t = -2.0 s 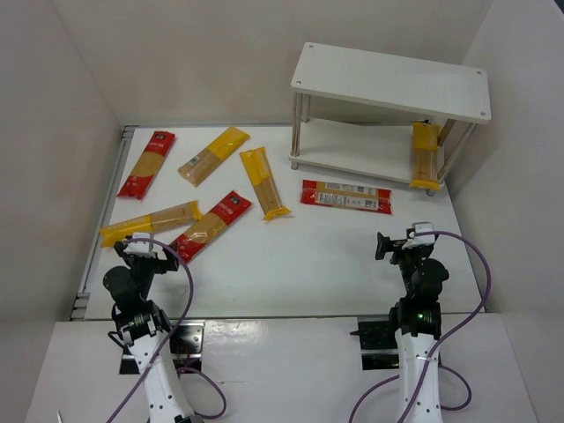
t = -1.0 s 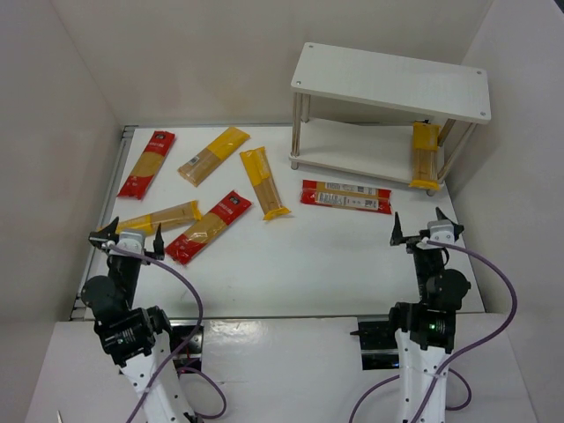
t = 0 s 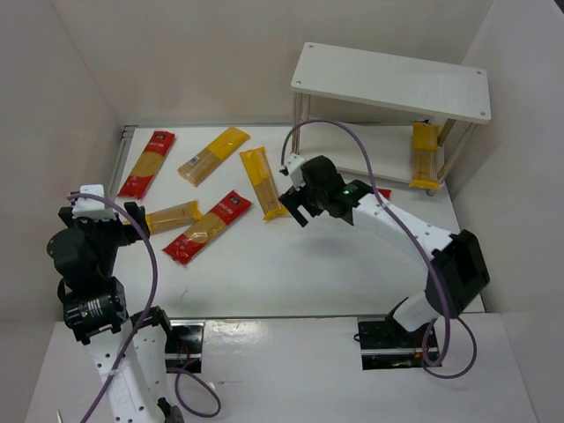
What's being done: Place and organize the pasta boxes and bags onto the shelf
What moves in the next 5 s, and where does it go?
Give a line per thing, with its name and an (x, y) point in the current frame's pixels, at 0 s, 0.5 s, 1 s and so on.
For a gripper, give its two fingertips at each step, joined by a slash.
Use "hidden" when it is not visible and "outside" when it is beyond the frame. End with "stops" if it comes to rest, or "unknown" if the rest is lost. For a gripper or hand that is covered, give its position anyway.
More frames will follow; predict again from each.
yellow spaghetti bag: (264, 183) (264, 183) (264, 183) (264, 183) (264, 183) (266, 194) (279, 206) (305, 195) (342, 173) (368, 159) (382, 157)
robot's left gripper: (102, 209)/(142, 205) (87, 221)/(125, 209) (77, 225)/(115, 211) stops
robot's right gripper: (296, 214)/(318, 193) (258, 189)/(280, 171) (249, 187)/(271, 173) (254, 186)/(276, 174) (254, 183)/(273, 173) (258, 192)/(265, 187) (276, 203)/(282, 197) (288, 188)/(295, 182) (335, 168)/(342, 163) (366, 153)/(373, 149) (381, 153)/(387, 149)

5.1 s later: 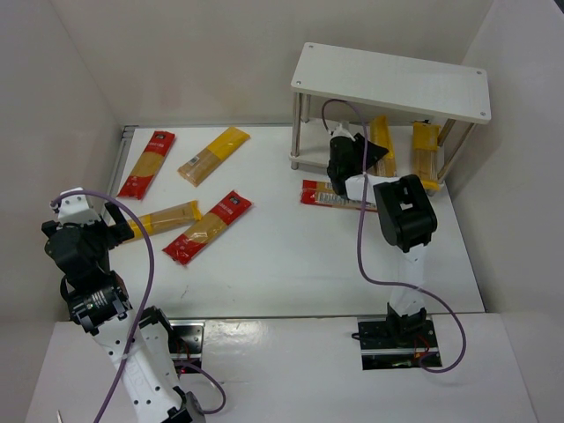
yellow spaghetti bag: (384, 157) (386, 149) (402, 152) (403, 151) (402, 149) (405, 149) stops
robot's left gripper: (79, 224)/(118, 211) (80, 224)/(119, 211) (80, 224)/(119, 211) (80, 224)/(119, 211) (80, 224)/(119, 212) (80, 225)/(119, 212) (80, 225)/(119, 212) (80, 225)/(119, 212) (81, 224)/(120, 212) (88, 221)/(127, 212) (108, 216)/(145, 212)
robot's right gripper: (383, 153)/(388, 149) (385, 145)/(391, 141) (401, 148)/(407, 144) (404, 141)/(409, 137) (403, 139)/(409, 135) (407, 141)/(413, 136) (404, 139)/(418, 128) (379, 153)/(394, 138) (323, 183)/(338, 164) (331, 225)/(354, 204) (403, 194)/(439, 196)

